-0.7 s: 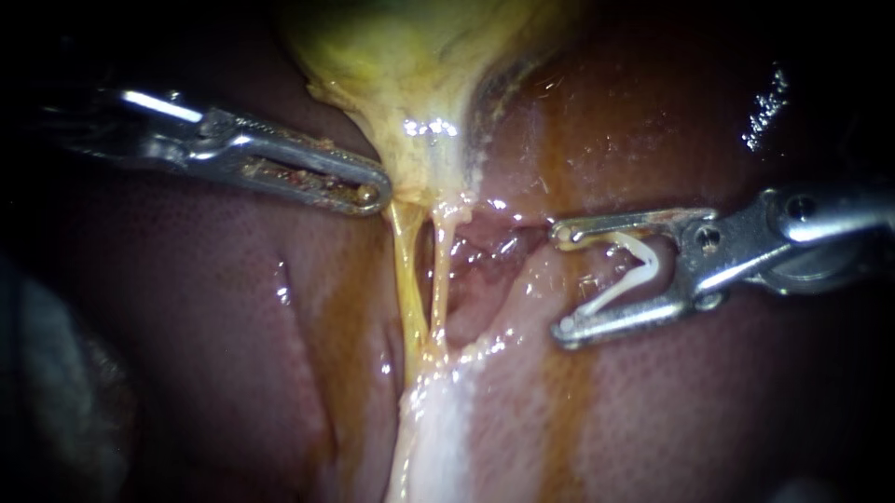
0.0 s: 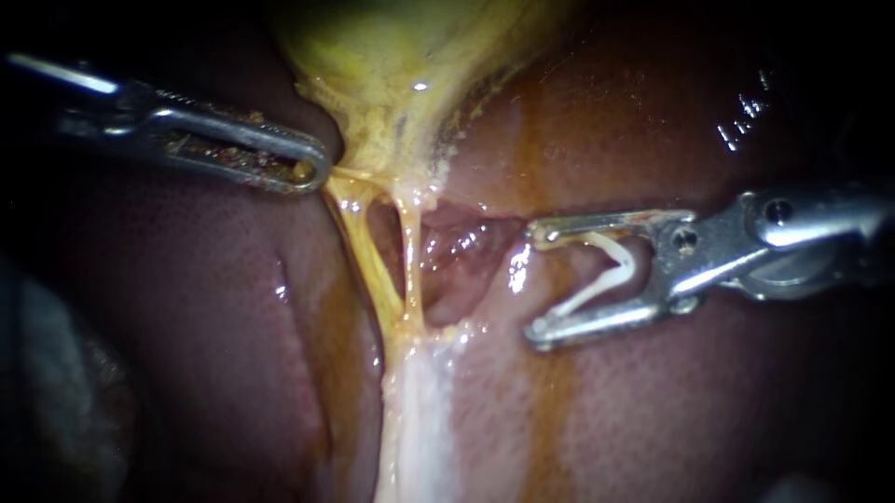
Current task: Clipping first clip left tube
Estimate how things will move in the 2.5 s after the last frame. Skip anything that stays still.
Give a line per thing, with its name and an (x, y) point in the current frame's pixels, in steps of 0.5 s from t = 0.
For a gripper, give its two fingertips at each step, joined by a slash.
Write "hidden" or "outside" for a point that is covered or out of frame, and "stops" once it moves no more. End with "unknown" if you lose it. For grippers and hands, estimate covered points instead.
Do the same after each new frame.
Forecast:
white surgical clip: (598, 274) (456, 292) (432, 296) (403, 310) (376, 345) (366, 358)
yellow tube (cystic duct): (366, 260) (366, 260) (366, 258) (366, 260) (357, 272) (350, 277)
right gripper: (530, 233)/(529, 335) (397, 254)/(379, 348) (375, 261)/(364, 344) (344, 281)/(340, 366) (316, 316)/(310, 402) (302, 333)/(295, 418)

